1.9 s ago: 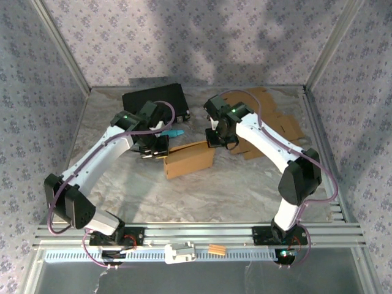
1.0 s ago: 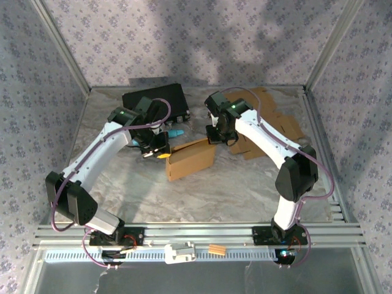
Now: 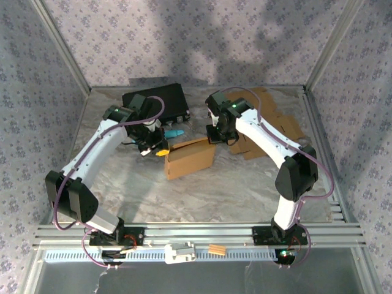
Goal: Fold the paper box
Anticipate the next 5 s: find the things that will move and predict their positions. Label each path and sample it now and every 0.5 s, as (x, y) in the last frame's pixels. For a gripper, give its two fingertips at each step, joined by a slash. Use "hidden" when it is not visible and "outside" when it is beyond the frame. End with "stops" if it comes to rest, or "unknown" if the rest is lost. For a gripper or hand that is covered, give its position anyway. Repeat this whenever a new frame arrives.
brown cardboard box: (190, 158) (192, 160) (192, 161) (193, 162) (194, 164) (196, 164) stops
robot's left gripper: (168, 153)/(168, 153) (168, 158)/(168, 158) (168, 159)/(168, 159) (170, 162)/(170, 162) (171, 167)/(171, 167) (172, 167)/(172, 167) (174, 167)/(174, 167) (175, 167)/(175, 167) (174, 167)/(175, 167) (171, 160)/(177, 155) (171, 167)/(176, 163)
robot's right gripper: (214, 143)/(214, 142) (213, 141)/(214, 141) (213, 142)/(214, 142) (214, 143)/(214, 142) (215, 145)/(216, 145) (215, 145)/(220, 145) (213, 139)/(226, 144) (215, 139)/(224, 151) (217, 148)/(222, 155) stops

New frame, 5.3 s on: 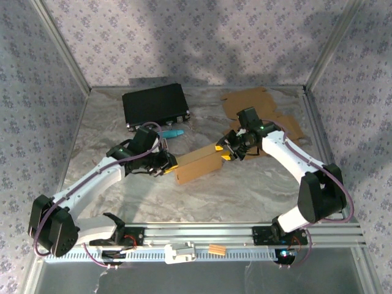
brown cardboard box: (198, 164) (199, 164) (200, 166) (200, 168) (201, 170) (158, 171) (125, 171) stops
brown cardboard box blank: (260, 124) (260, 124) (260, 124) (260, 124) (260, 124) (260, 124) (260, 124) (260, 124) (249, 134) (232, 151) (230, 151)
robot's left gripper: (173, 168)/(176, 166) (175, 170)/(177, 168) (179, 189)/(184, 188) (166, 165)/(172, 162) (148, 162)/(153, 158) (144, 164)/(149, 159) (138, 168)/(144, 164) (169, 156)/(174, 153) (194, 149)/(199, 144) (182, 169)/(188, 160) (189, 184)/(193, 174)
robot's right gripper: (218, 150)/(222, 155) (219, 151)/(223, 156) (236, 176)/(241, 181) (230, 154)/(241, 158) (215, 162)/(224, 162) (178, 166)/(184, 167) (140, 166)/(150, 169) (231, 116)/(240, 123) (244, 143)/(251, 149) (213, 154)/(220, 162) (226, 144)/(233, 151)

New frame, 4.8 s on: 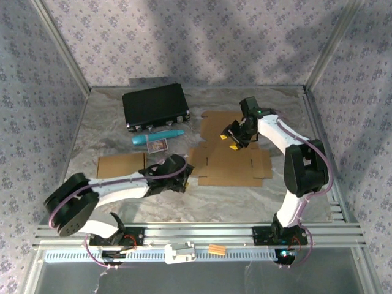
brown cardboard box blank: (230, 151) (230, 151) (232, 151) (230, 146) (227, 138) (228, 135) (232, 125) (237, 114) (239, 137) (227, 143) (226, 141)
robot's left gripper: (188, 182)/(192, 171) (194, 178)/(196, 169) (197, 171)/(197, 169) (195, 163)/(195, 163) (197, 154)/(197, 154) (198, 152)/(198, 152) (199, 152)/(198, 148) (170, 115)/(174, 104) (149, 128)/(155, 117) (172, 113)/(180, 104) (183, 109)/(191, 101)
robot's right gripper: (223, 138)/(230, 145) (230, 148)/(237, 155) (233, 159)/(239, 165) (234, 148)/(243, 156) (230, 165)/(237, 181) (231, 157)/(233, 166) (235, 145)/(235, 145) (248, 104)/(248, 104) (243, 111)/(243, 111) (221, 109)/(221, 109) (224, 110)/(224, 110)

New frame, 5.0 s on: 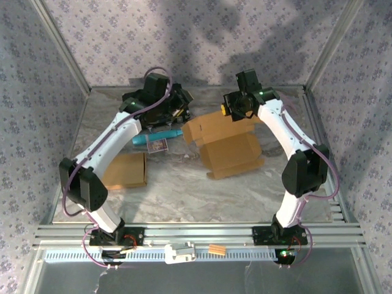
brown cardboard box blank: (226, 141) (225, 144) (226, 145) (233, 140) (237, 136) (236, 140) (233, 147) (231, 153) (230, 163) (231, 161) (232, 158)
robot's left gripper: (182, 109)/(190, 101) (193, 118)/(201, 110) (200, 118)/(207, 109) (177, 118)/(182, 108) (191, 136)/(193, 131) (203, 137)/(205, 131) (208, 140)/(213, 133) (188, 150)/(196, 144) (161, 149)/(166, 145) (179, 153)/(185, 151) (188, 149)/(195, 148)
robot's right gripper: (224, 110)/(224, 110) (223, 112)/(223, 112) (225, 112)/(225, 112) (237, 108)/(237, 108) (250, 104)/(250, 104) (250, 104)/(250, 104) (245, 108)/(245, 109) (236, 118)/(236, 118) (220, 124)/(220, 125) (221, 125)/(221, 125) (220, 121)/(220, 121)

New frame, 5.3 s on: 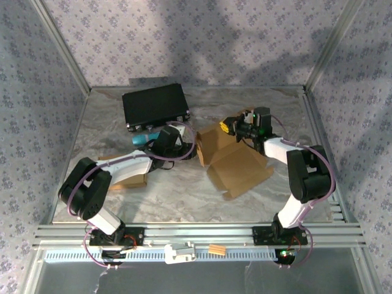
brown cardboard box blank: (233, 157) (225, 143) (222, 141) (219, 140) (219, 139) (220, 139) (221, 139) (222, 138) (221, 139) (218, 139) (215, 139)
robot's left gripper: (188, 149)/(195, 149) (183, 149)/(191, 149) (175, 146)/(183, 147) (176, 144)/(180, 145) (167, 142)/(173, 143) (178, 142)/(184, 144) (182, 141)/(187, 143) (184, 141)/(189, 144) (187, 141)/(192, 143) (183, 139)/(189, 142) (181, 138)/(188, 140)
robot's right gripper: (221, 123)/(221, 123) (217, 116)/(217, 117) (212, 119)/(212, 119) (211, 117)/(211, 117) (210, 116)/(210, 116) (210, 116)/(210, 116) (210, 116)/(210, 116) (210, 115)/(210, 115) (207, 115)/(206, 116) (205, 117)/(205, 117) (204, 118)/(204, 118)

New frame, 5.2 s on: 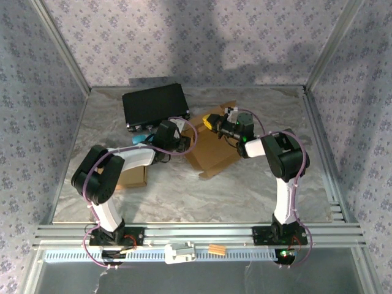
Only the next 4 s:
robot's left gripper: (181, 138)/(188, 140) (181, 137)/(187, 138) (182, 134)/(185, 134) (181, 134)/(182, 134) (178, 130)/(178, 130) (177, 132)/(177, 132) (176, 128)/(176, 128) (179, 127)/(180, 127) (180, 127)/(180, 127)
robot's right gripper: (204, 119)/(204, 119) (204, 119)/(204, 119) (204, 117)/(204, 117) (204, 117)/(204, 120) (229, 98)/(234, 109) (227, 94)/(235, 102) (238, 115)/(247, 123) (231, 115)/(238, 121) (234, 113)/(243, 119)

